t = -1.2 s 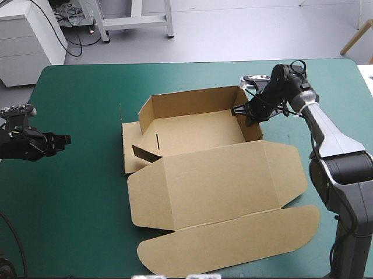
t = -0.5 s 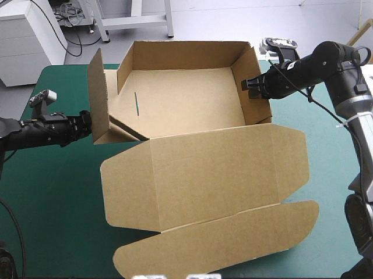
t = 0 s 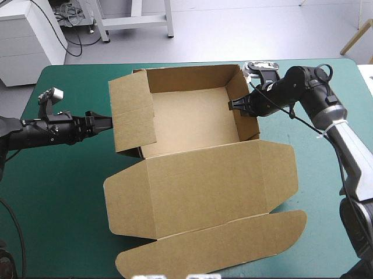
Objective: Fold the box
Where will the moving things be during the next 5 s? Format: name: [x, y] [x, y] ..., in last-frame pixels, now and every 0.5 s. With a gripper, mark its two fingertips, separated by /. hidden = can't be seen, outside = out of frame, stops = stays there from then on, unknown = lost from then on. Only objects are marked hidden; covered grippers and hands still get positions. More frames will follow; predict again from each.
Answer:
brown cardboard box: [199, 171] [182, 177] [166, 183] [160, 186] [156, 189] [152, 191] [168, 189] [199, 194] [196, 195] stops
left gripper: [121, 120]/[121, 125] [119, 122]/[119, 127] [118, 124]/[118, 128] [115, 139]/[114, 144] [108, 150]/[106, 154] [99, 154]/[94, 155] [118, 146]/[110, 145] [151, 148]/[143, 146] [156, 146]/[143, 145] [160, 138]/[142, 136] [152, 103]/[138, 103]
right gripper: [241, 115]/[249, 115] [223, 120]/[230, 121] [205, 126]/[212, 127] [195, 131]/[202, 132] [192, 135]/[199, 136] [193, 139]/[200, 140] [213, 137]/[220, 138] [242, 141]/[250, 141] [239, 145]/[252, 144] [236, 138]/[254, 136] [241, 123]/[255, 120]

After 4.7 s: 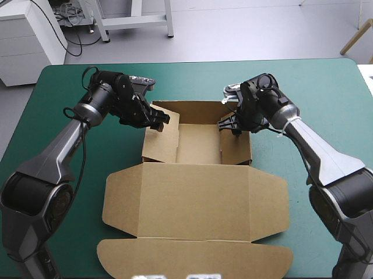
brown cardboard box: [196, 195] [196, 195] [196, 195] [196, 195] [196, 195] [197, 195] [223, 179] [266, 167] [309, 165] [324, 164] [325, 164]
left gripper: [160, 130]/[143, 128] [144, 76]/[134, 79] [117, 124]/[110, 130] [91, 174]/[85, 182] [79, 218]/[73, 224] [76, 238]/[69, 239] stops
right gripper: [236, 135]/[253, 132] [245, 111]/[257, 108] [241, 122]/[255, 119] [236, 133]/[253, 131] [235, 139]/[252, 136] [238, 139]/[248, 137] [267, 122]/[274, 121] outside outside outside outside

